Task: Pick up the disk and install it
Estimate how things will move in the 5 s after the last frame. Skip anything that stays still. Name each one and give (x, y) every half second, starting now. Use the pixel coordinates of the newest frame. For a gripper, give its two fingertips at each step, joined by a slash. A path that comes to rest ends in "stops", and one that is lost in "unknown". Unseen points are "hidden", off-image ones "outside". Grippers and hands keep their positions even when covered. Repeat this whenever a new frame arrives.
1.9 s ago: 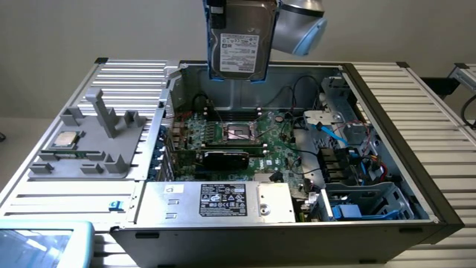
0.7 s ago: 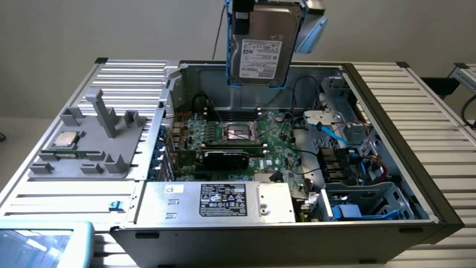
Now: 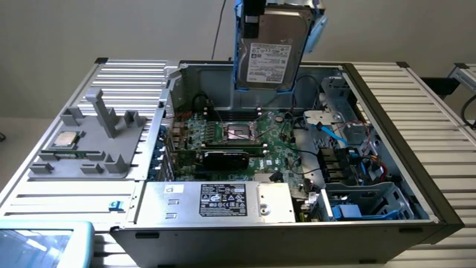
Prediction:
hard drive in blue caddy: (273, 48) (280, 51) (288, 54) (296, 58) (304, 62) (312, 66) (316, 71) (321, 75) (325, 79) (330, 82) (334, 86)
gripper: (249, 39)/(248, 29) (256, 42)/(255, 32) (264, 45)/(263, 35) (273, 49)/(271, 38) (281, 53)/(279, 42) (288, 57)/(285, 46) (292, 61)/(289, 50) (297, 66)/(293, 53) (301, 70)/(298, 57) (305, 74)/(301, 61) (309, 79)/(305, 65)

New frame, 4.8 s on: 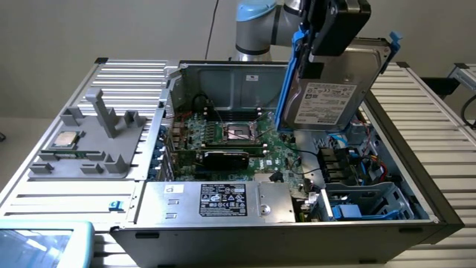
hard drive in blue caddy: (332, 85) (337, 89) (341, 93) (345, 97) (349, 101) (353, 105) (360, 110) (369, 114) (382, 119) (391, 123) (398, 126)
gripper: (307, 77)/(303, 63) (311, 82)/(307, 67) (315, 86)/(310, 71) (319, 91)/(314, 75) (323, 95)/(318, 79) (327, 99)/(321, 83) (333, 104)/(327, 87) (344, 109)/(336, 91) (357, 114)/(349, 95) (373, 119)/(364, 100) (389, 123)/(378, 104)

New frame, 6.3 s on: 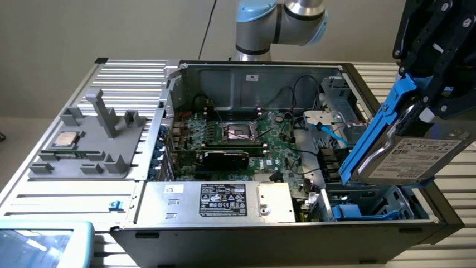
hard drive in blue caddy: (418, 136) (418, 136) (418, 136) (413, 140) (408, 146) (404, 151) (400, 154) (398, 157) (395, 160) stops
gripper: (407, 131)/(394, 111) (407, 131)/(394, 111) (407, 132)/(394, 111) (402, 138)/(390, 117) (397, 143)/(386, 123) (392, 148)/(381, 128) (388, 153)/(377, 133) (385, 156)/(374, 136) (385, 158)/(374, 138) (383, 160)/(373, 141) (381, 161)/(371, 141)

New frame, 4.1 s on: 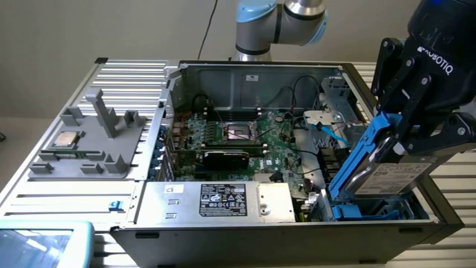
hard drive in blue caddy: (395, 160) (394, 161) (393, 162) (391, 164) (390, 165) (390, 166) (389, 167) (388, 168) (386, 170) (383, 174) (380, 178)
gripper: (385, 158)/(374, 139) (383, 160)/(373, 141) (381, 161)/(371, 142) (379, 161)/(370, 142) (379, 162)/(369, 143) (379, 162)/(370, 143) (379, 163)/(369, 143) (376, 166)/(367, 147) (373, 170)/(364, 151) (370, 174)/(361, 156) (367, 179)/(359, 160)

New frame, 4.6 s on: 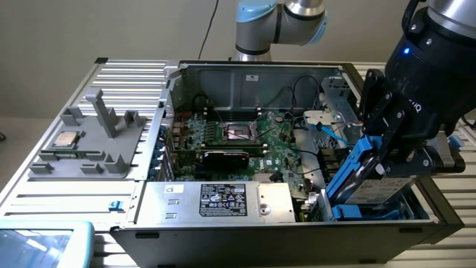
hard drive in blue caddy: (382, 175) (379, 179) (374, 185) (366, 195) (358, 205) stops
gripper: (369, 175)/(361, 156) (366, 179)/(358, 161) (364, 181)/(357, 163) (364, 182)/(356, 162) (368, 188)/(355, 156) (368, 188)/(355, 156) (368, 188)/(355, 156) (368, 188)/(355, 156) (371, 188)/(357, 155) (378, 187)/(364, 155) (385, 185)/(370, 153)

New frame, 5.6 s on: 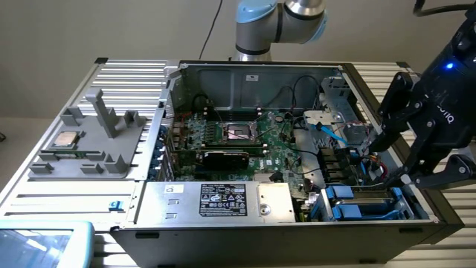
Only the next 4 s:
gripper: (393, 182)/(378, 151) (403, 180)/(388, 148) (415, 180)/(399, 149) (422, 183)/(406, 151) (420, 183)/(404, 152) (416, 185)/(402, 154) (414, 185)/(401, 154) (410, 185)/(398, 154) (407, 184)/(395, 154)

